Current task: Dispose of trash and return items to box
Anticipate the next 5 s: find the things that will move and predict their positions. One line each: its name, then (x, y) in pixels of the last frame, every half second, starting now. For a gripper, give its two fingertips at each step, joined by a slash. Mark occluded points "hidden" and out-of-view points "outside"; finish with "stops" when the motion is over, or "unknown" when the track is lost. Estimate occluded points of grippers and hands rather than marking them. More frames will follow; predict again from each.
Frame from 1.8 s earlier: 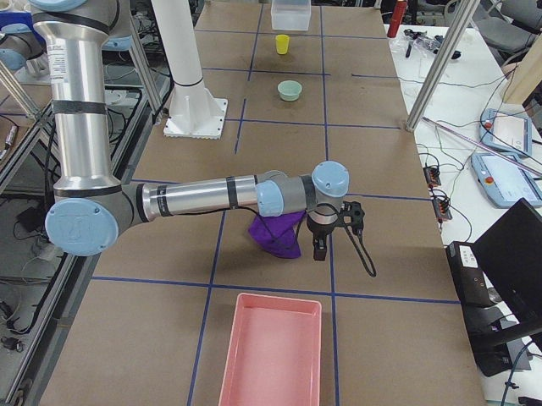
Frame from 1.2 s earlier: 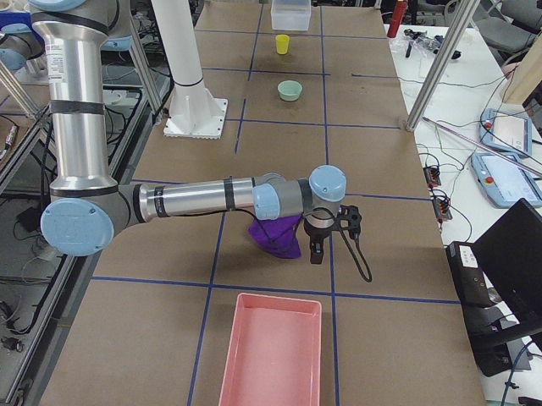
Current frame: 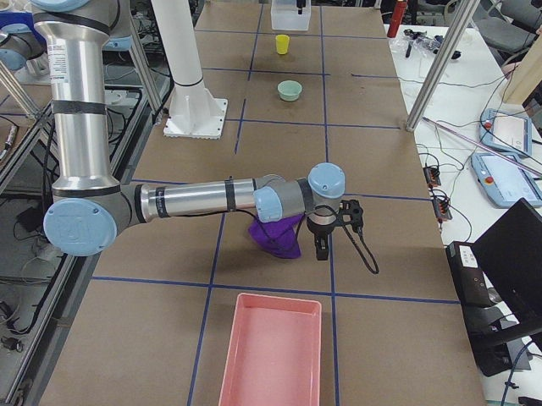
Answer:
yellow cup: (282, 44) (282, 44) (282, 44) (282, 44) (283, 42) (290, 27) (294, 16) (295, 6) (295, 5) (294, 9) (293, 13)
robot's left gripper: (303, 3)/(299, 10) (287, 20)/(284, 26) (283, 26)/(281, 32) (282, 30)/(280, 35) (281, 35)/(281, 36) (288, 26)/(288, 26) outside outside outside outside outside
robot's right gripper: (317, 230)/(320, 257) (318, 229)/(321, 255) (318, 228)/(322, 254) (318, 228)/(322, 254) (318, 227)/(322, 253) (318, 226)/(322, 252) (318, 225)/(322, 251) (319, 220)/(323, 245) (318, 209)/(321, 234) stops

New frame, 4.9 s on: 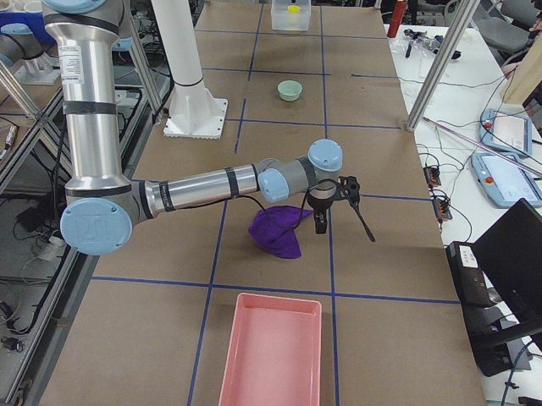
purple cloth: (278, 230) (278, 230) (278, 230) (278, 230) (278, 230) (278, 230) (278, 230) (278, 230) (278, 230) (282, 233) (289, 239)
robot's left gripper: outside outside outside outside (317, 3)/(316, 8) (315, 12)/(314, 17) (313, 19)/(313, 23) (312, 21)/(312, 26) (312, 25)/(311, 29) (305, 40)/(305, 45) (295, 54)/(295, 61)
robot's right gripper: (317, 207)/(319, 231) (317, 206)/(319, 231) (316, 202)/(318, 225) (310, 195)/(312, 218) (297, 190)/(301, 211) (280, 194)/(286, 213) (269, 201)/(275, 219) (265, 213)/(267, 221) (266, 216)/(266, 217) (281, 211)/(281, 211) (292, 215)/(292, 216)

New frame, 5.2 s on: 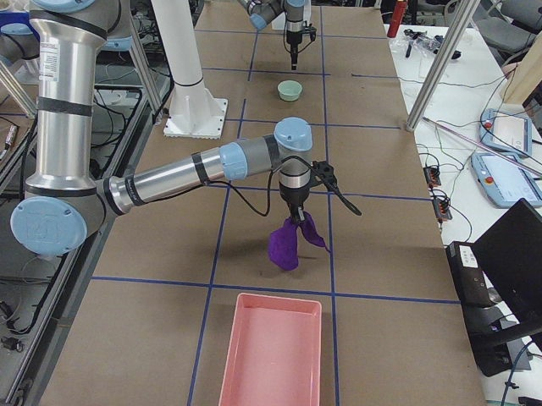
light green bowl: (290, 90) (290, 90) (290, 90) (290, 90) (290, 90) (289, 90) (289, 90) (294, 83) (305, 68) (311, 60) hidden
purple cloth: (292, 241) (289, 268) (281, 295) (272, 322) (264, 349) (263, 355) stops
robot's left gripper: (292, 59)/(292, 66) (293, 64)/(293, 71) (294, 66)/(294, 73) (294, 68)/(294, 75) (289, 74)/(289, 82) (287, 78)/(287, 83) (287, 81)/(287, 81) (289, 76)/(289, 76) (310, 51)/(310, 51) (319, 21)/(319, 21) outside
robot's right gripper: (295, 221)/(295, 221) (294, 242)/(295, 243) (277, 281)/(277, 282) (274, 321)/(275, 322) (269, 336)/(269, 336) (265, 338)/(266, 342) (260, 328)/(272, 360) (276, 296)/(288, 331) (293, 251)/(303, 282) (296, 235)/(306, 263) (297, 227)/(306, 254)

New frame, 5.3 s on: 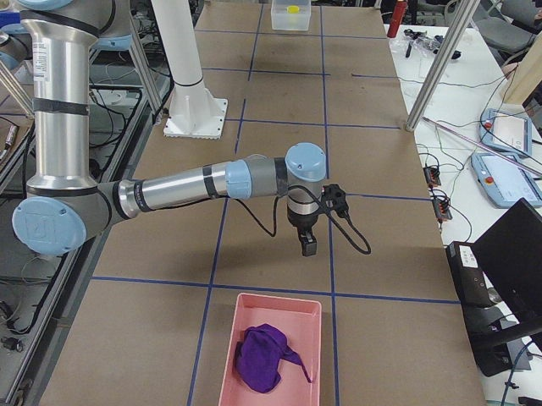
robot's left gripper: outside outside outside outside outside outside outside outside outside outside outside/(304, 0)
robot's right gripper: (297, 227)/(306, 253) (298, 223)/(308, 250) (299, 220)/(310, 246) (299, 218)/(310, 244) (299, 216)/(310, 241) (299, 218)/(310, 243) (298, 218)/(309, 244) (298, 219)/(309, 244) (297, 219)/(308, 244) stops

